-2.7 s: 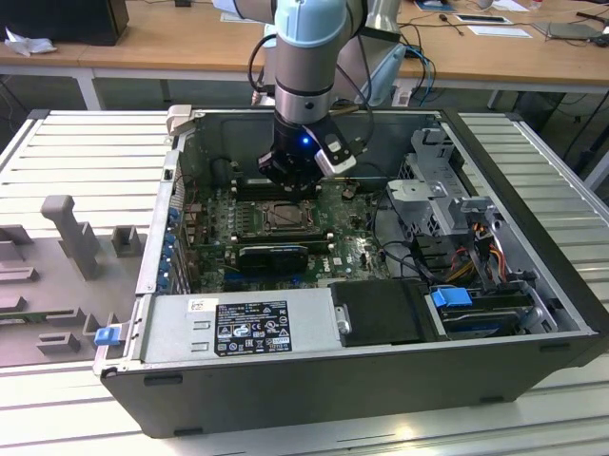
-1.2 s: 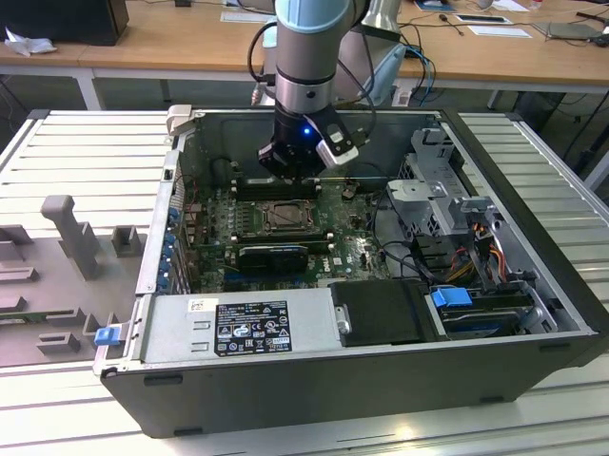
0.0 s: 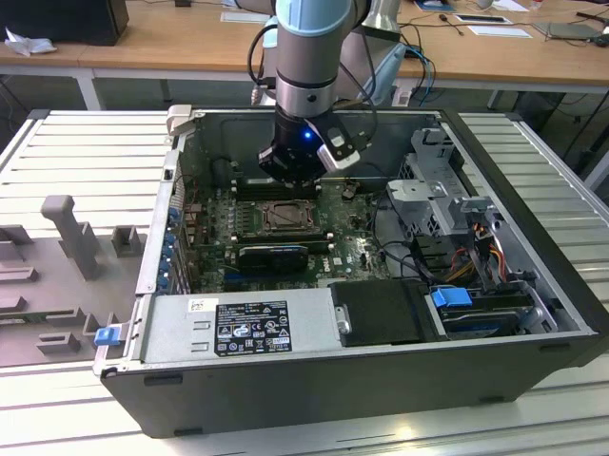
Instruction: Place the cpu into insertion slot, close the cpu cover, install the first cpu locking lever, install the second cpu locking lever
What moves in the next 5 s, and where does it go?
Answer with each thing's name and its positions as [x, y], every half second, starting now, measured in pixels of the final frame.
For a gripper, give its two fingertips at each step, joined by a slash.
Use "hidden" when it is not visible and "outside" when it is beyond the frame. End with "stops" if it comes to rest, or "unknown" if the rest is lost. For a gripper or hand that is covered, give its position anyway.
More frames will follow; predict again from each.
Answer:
gripper: [297, 206]/[297, 206] [297, 207]/[297, 208] [298, 209]/[297, 209] [298, 207]/[298, 207] [298, 209]/[298, 210] [299, 212]/[299, 212] [299, 211]/[299, 211] [300, 213]/[299, 213] [300, 215]/[300, 215] [301, 216]/[300, 216] [301, 222]/[301, 222]

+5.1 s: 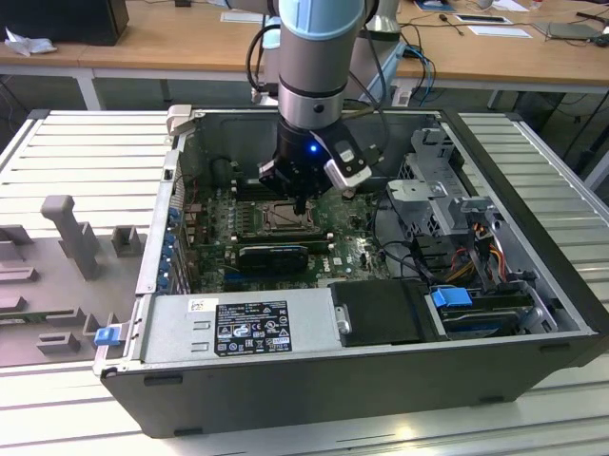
gripper: [302, 223]/[301, 223] [302, 223]/[302, 223] [303, 227]/[302, 227] [303, 230]/[303, 230] [303, 233]/[303, 233] [299, 233]/[298, 233] [293, 233]/[293, 233] [291, 233]/[290, 233] [281, 233]/[280, 233] [279, 241]/[279, 241] [278, 241]/[278, 241]

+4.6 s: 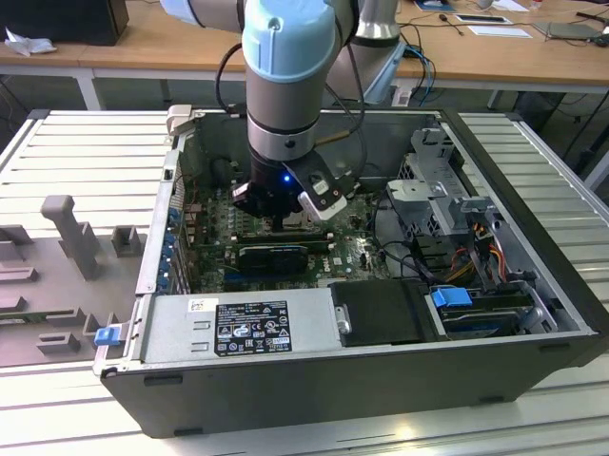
gripper: [279, 241]/[279, 241] [278, 241]/[277, 241] [274, 238]/[274, 238] [273, 237]/[273, 237] [271, 238]/[271, 238] [271, 241]/[270, 241] [267, 243]/[267, 243] stops

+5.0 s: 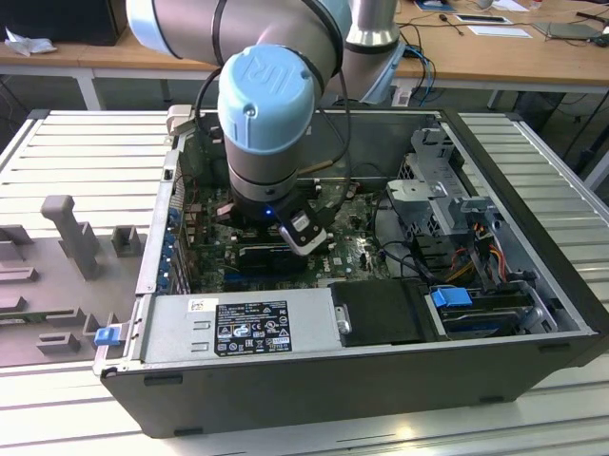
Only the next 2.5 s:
gripper: [265, 245]/[264, 245] [263, 246]/[263, 246] [262, 246]/[262, 246] [262, 243]/[262, 243] [262, 239]/[261, 239] [261, 233]/[261, 233]

